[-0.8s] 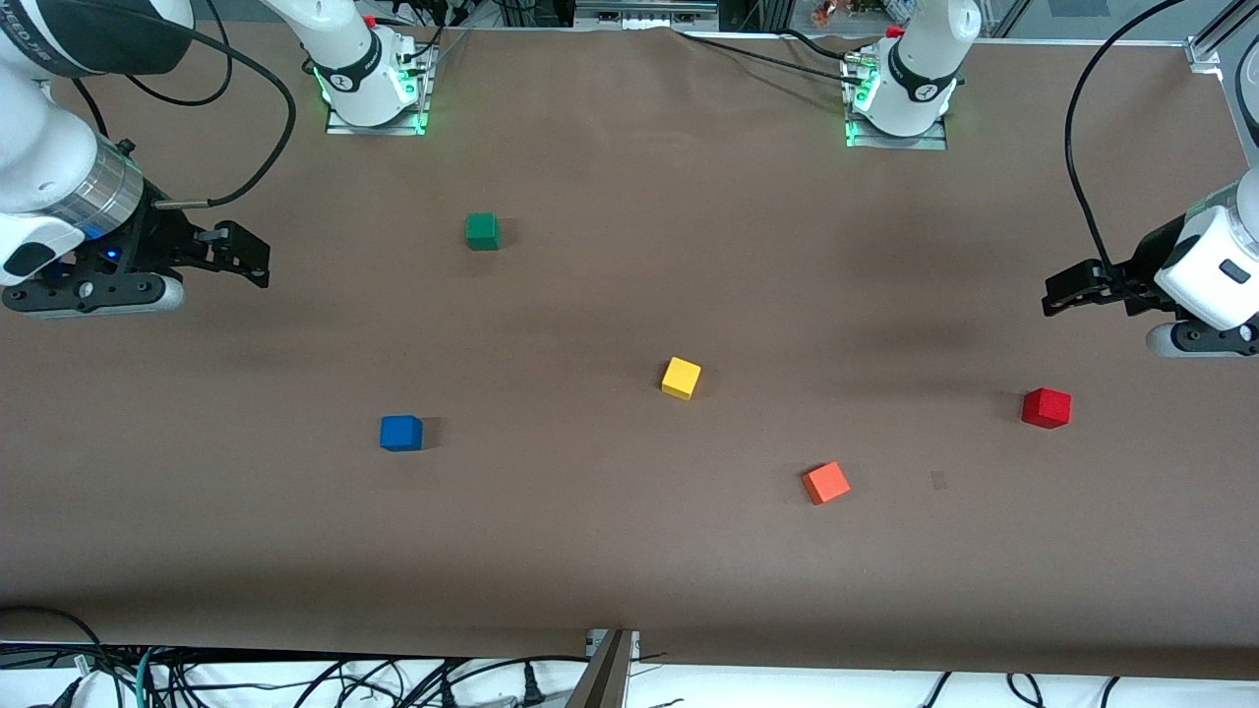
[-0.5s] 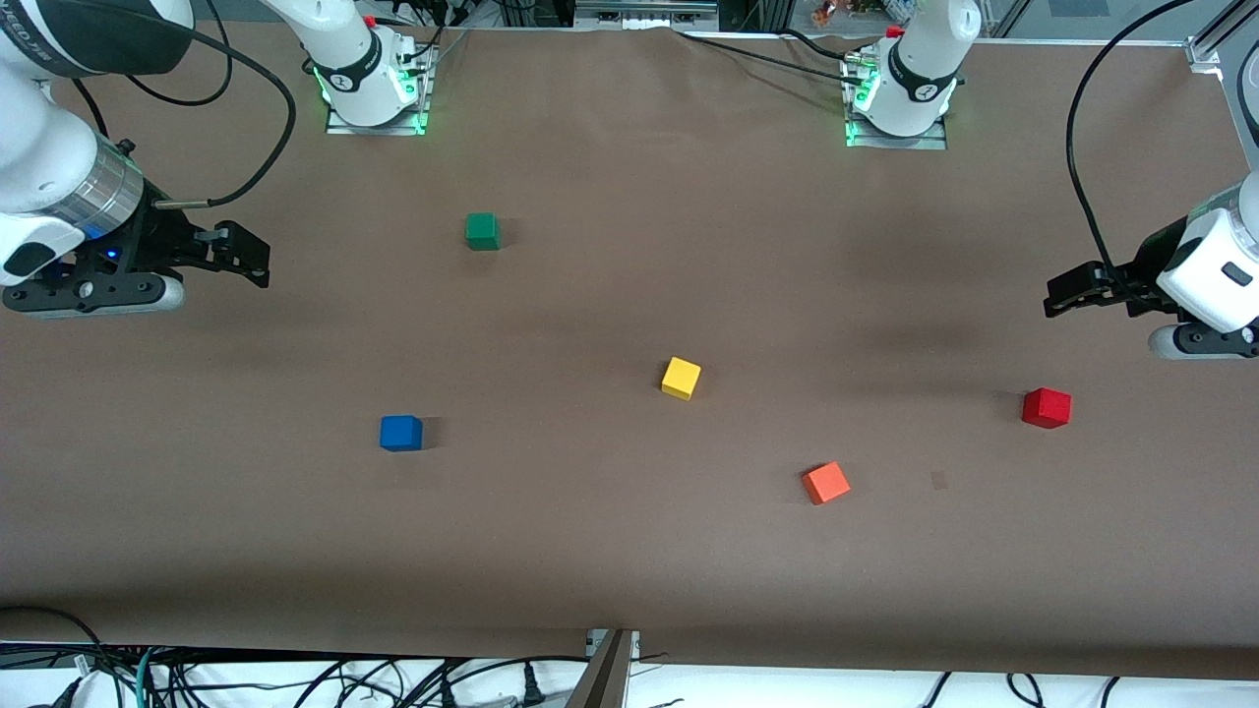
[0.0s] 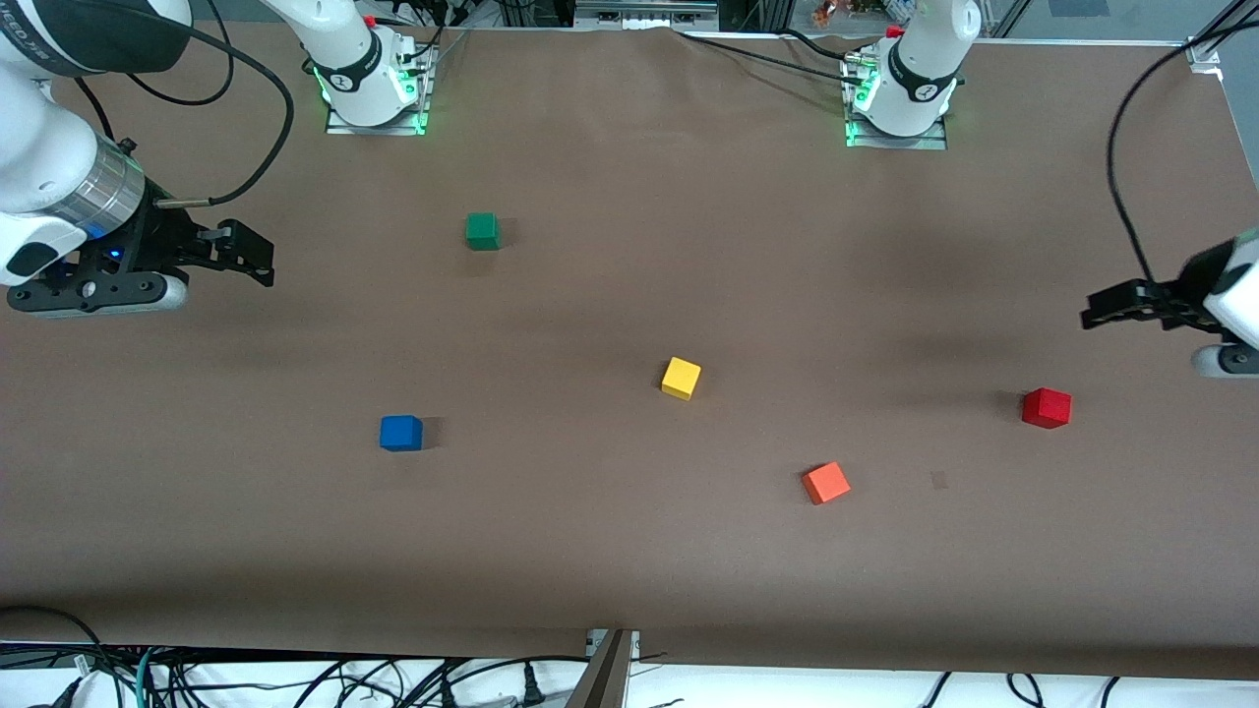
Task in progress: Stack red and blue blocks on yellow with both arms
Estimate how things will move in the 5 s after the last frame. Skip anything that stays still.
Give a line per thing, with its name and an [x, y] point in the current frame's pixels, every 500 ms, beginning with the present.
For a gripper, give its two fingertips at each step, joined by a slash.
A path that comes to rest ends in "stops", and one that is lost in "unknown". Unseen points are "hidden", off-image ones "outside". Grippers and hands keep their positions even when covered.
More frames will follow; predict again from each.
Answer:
red block: [1047, 407] [1047, 407] [1047, 407] [1047, 407] [1051, 409] [912, 422] [759, 388] [695, 370] [681, 366] stops
robot's left gripper: [1086, 321]/[1160, 321] [1091, 384]/[1152, 392] [1040, 407]/[1091, 423] [1023, 398]/[1071, 414] [1037, 403]/[1067, 415] [918, 426]/[952, 436] [729, 379]/[760, 393] [679, 366]/[707, 382] [670, 359]/[698, 374] [665, 357]/[697, 372] [668, 364]/[720, 385]
robot's right gripper: [188, 285]/[266, 280] [182, 286]/[260, 282] [185, 285]/[262, 281] [189, 285]/[266, 280] [190, 285]/[267, 280] [219, 304]/[291, 300] [295, 398]/[355, 396] [372, 437]/[425, 440] [371, 438]/[421, 440] [385, 436]/[415, 437] [387, 427]/[420, 428]

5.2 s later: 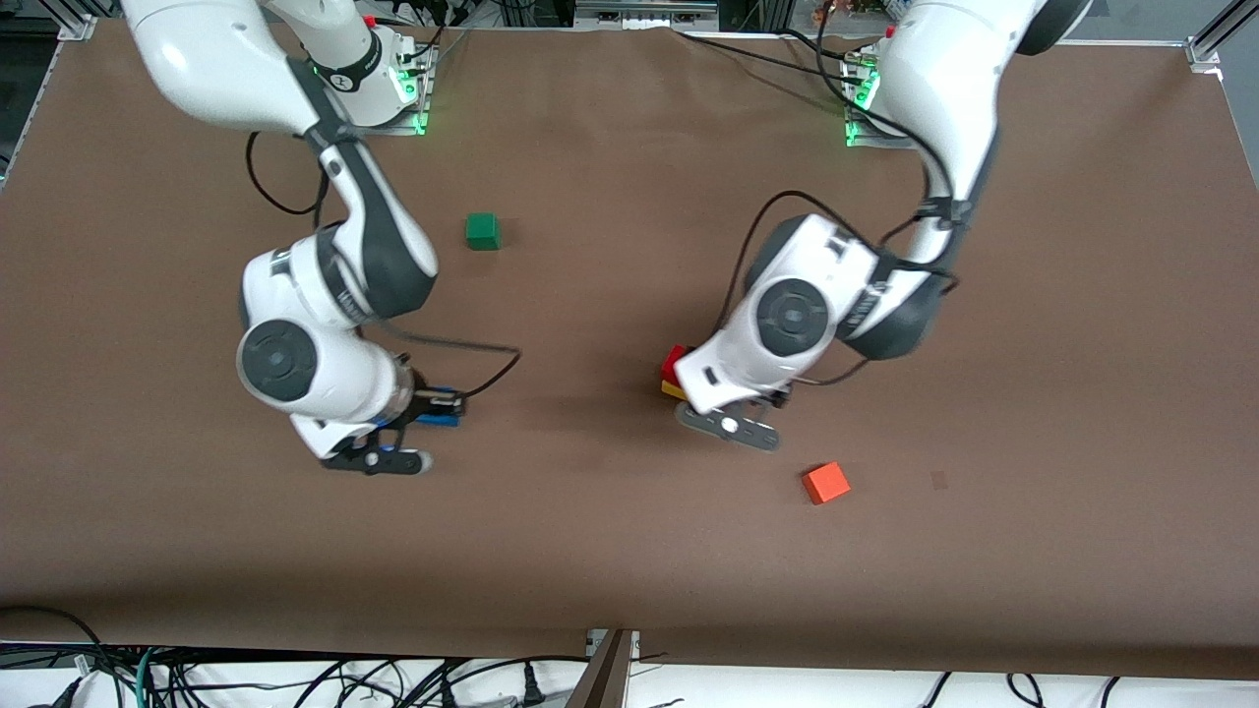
blue block: [439, 407] [567, 369] [669, 334] [678, 345] stops
robot's left gripper: [695, 377]/[752, 396] [852, 435]/[922, 441] [1053, 425]/[1126, 413] [1086, 404]/[1156, 388] [1089, 386]/[1161, 371] [1069, 326]/[1142, 311] [1057, 309]/[1128, 294] [1060, 312]/[1131, 297] stops
robot's right gripper: [419, 408]/[454, 410] [541, 368]/[575, 375] [658, 327]/[687, 342] [666, 333]/[694, 349] [668, 348]/[696, 363] [667, 352]/[695, 366] [659, 349]/[701, 370] [634, 349]/[685, 376] [494, 331]/[558, 355] [332, 294]/[401, 304] [227, 239]/[300, 241]

